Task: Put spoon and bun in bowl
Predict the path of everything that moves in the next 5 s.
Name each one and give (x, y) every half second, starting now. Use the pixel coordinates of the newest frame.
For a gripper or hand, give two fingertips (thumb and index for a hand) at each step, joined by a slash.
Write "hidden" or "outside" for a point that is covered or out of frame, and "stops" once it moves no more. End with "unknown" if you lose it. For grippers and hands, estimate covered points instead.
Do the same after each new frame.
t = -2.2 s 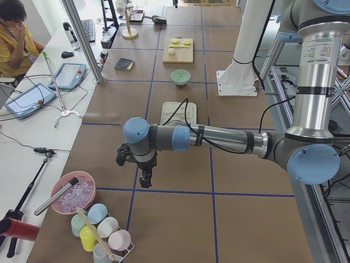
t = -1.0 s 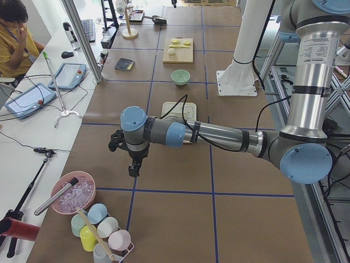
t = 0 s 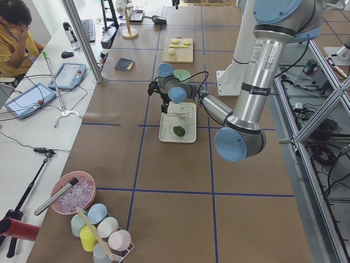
white spoon: (178, 115) (178, 115) (178, 115) (178, 115) (178, 110) (172, 91) (169, 76) (174, 76) hidden hidden hidden
robot's left gripper: (166, 113)/(170, 102) (168, 116)/(172, 106) (170, 117)/(173, 108) (171, 117)/(174, 111) (172, 113)/(173, 111) (167, 91)/(168, 89) (168, 73)/(169, 71) (171, 72)/(171, 69) (167, 79)/(170, 70) (158, 92)/(163, 82) (157, 97)/(162, 87)
robot's right gripper: (178, 12)/(175, 9) (179, 13)/(176, 10) (179, 13)/(176, 11) (179, 14)/(176, 11) (179, 14)/(175, 11) (176, 14)/(173, 12) (176, 15)/(173, 12) (177, 16)/(173, 13) (177, 22)/(174, 19) (176, 39)/(175, 35) (176, 52)/(175, 48)

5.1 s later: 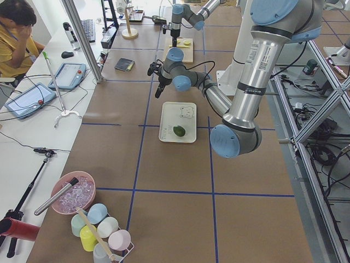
robot's left gripper: (157, 97)/(162, 87) (157, 98)/(162, 88) (157, 97)/(162, 88) (157, 98)/(163, 88) (158, 99)/(163, 89) (157, 99)/(163, 89) (157, 99)/(163, 89) (158, 99)/(163, 89) (159, 102)/(165, 92) (147, 120)/(157, 110) (130, 158)/(144, 147)
robot's right gripper: (175, 54)/(174, 49) (172, 56)/(172, 51) (172, 56)/(172, 53) (175, 60)/(175, 59) (183, 72)/(184, 71) (184, 74)/(184, 71) (184, 75)/(184, 71) (183, 75)/(184, 71) (181, 63)/(182, 60) (174, 35)/(174, 32) (175, 12)/(174, 8)

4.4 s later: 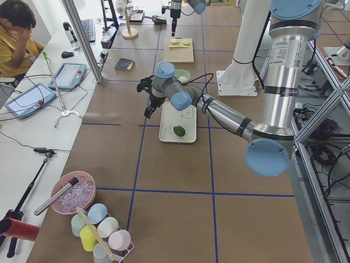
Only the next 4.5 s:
hand on the left: (21, 33)/(26, 29) (21, 33)/(27, 30) (27, 35)/(33, 32) (33, 37)/(40, 35) (37, 38)/(43, 36) (36, 38)/(43, 37) (29, 54)/(33, 54) (16, 87)/(14, 90) (14, 92)/(12, 96) (14, 91)/(13, 95)
robot's left gripper: (150, 116)/(159, 105) (132, 150)/(146, 140) (146, 176)/(157, 159) (148, 178)/(156, 160) (146, 182)/(153, 164) (143, 182)/(150, 163) (141, 181)/(148, 163) (146, 186)/(152, 167) (147, 186)/(153, 167) (150, 186)/(156, 167)
robot's right gripper: (175, 41)/(176, 38) (175, 15)/(174, 11) (179, 7)/(177, 3) (181, 8)/(180, 5) (182, 9)/(180, 6) (181, 9)/(180, 6) (181, 8)/(180, 5) (179, 8)/(178, 5) stops

